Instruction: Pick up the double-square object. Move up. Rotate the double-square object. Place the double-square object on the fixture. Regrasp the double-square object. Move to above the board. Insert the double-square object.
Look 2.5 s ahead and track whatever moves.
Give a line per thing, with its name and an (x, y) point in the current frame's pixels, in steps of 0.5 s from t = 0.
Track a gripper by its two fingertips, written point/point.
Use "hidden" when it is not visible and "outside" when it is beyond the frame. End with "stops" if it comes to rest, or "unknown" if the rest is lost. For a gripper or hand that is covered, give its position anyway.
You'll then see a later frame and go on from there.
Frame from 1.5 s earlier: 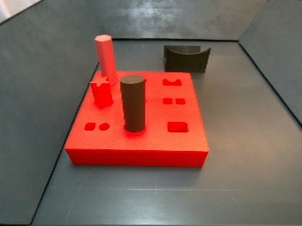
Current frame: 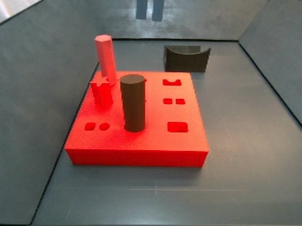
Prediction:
blue-gray double-square peg: (151, 0) (168, 20) (186, 39) (185, 55) (183, 63) (181, 71)
gripper: outside outside (205, 31)/(181, 30) (200, 52)/(177, 52) (195, 57)/(173, 56) (195, 66)/(174, 65)

